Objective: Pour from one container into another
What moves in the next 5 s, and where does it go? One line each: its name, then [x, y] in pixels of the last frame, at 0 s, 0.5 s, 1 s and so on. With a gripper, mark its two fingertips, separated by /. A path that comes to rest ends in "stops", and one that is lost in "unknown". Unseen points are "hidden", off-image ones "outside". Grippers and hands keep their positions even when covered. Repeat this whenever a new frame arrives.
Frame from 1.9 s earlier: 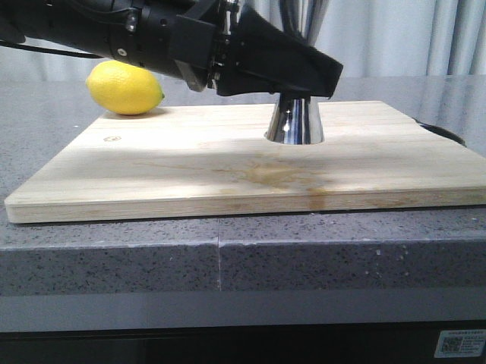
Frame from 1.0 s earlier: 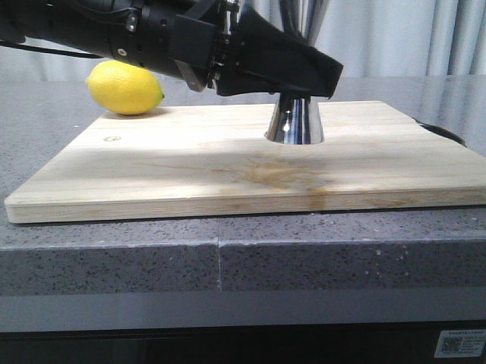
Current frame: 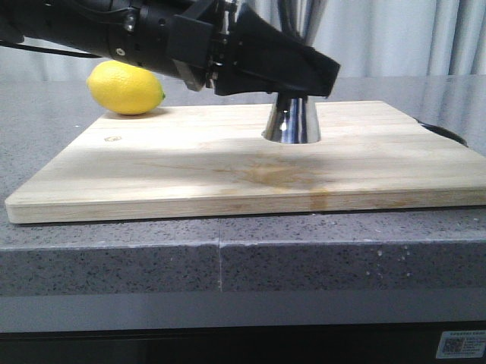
steel double-cone jigger: [297, 54] [239, 52] [216, 54] [202, 57] [195, 60] [194, 62] [193, 63] [187, 63] [185, 63] [186, 62] [164, 59]
small clear glass beaker: hidden [362, 33] [350, 47] [335, 65] [328, 87] [325, 96] stops
robot's left gripper: [325, 78]/[329, 78] [264, 73]/[266, 73] [226, 77]/[228, 78] [221, 78]/[223, 80] [219, 81]/[221, 83] [216, 84]/[219, 86] [216, 85]/[218, 87] [211, 84]/[214, 86] [208, 84]/[211, 86] [208, 84]/[211, 86] [183, 74]/[185, 75]
robot's right gripper: outside [350, 17]/outside [321, 71]/[345, 65] [309, 80]/[329, 73] [313, 101]/[332, 94] [306, 104]/[324, 97] [305, 105]/[325, 97] [306, 118]/[331, 107] [326, 117]/[354, 105] [363, 69]/[397, 53] [388, 29]/[427, 11]

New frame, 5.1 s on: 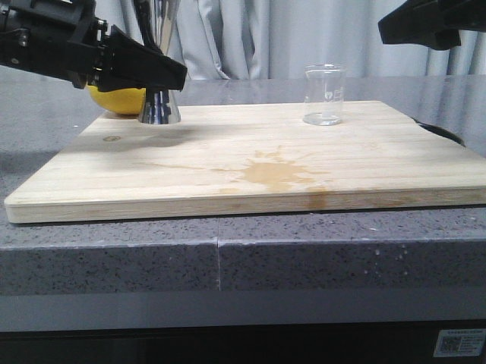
steel double-cone jigger: [158, 58] [159, 61] [160, 63] [162, 70] [163, 80] stops
robot's left gripper: [183, 77]/[185, 78] [184, 75]/[186, 77] [185, 81]/[186, 83] [186, 92]/[188, 94] [188, 98]/[190, 100] [190, 97]/[192, 99] [190, 101]/[192, 103] [189, 105]/[191, 109] [187, 110]/[192, 116] [180, 90]/[184, 96] [143, 93]/[145, 98]

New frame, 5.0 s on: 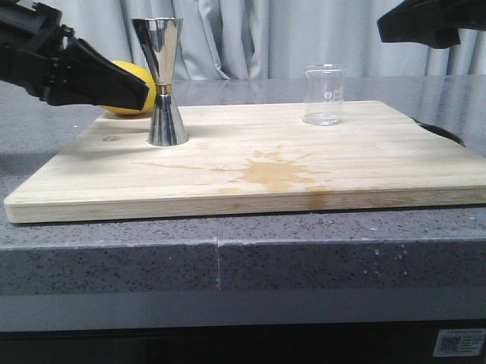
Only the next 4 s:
robot's left gripper: [143, 93]/[145, 98] [66, 22]/[69, 23] outside outside stops
robot's right gripper: [387, 28]/[426, 10] [394, 23]/[434, 6] outside outside stops

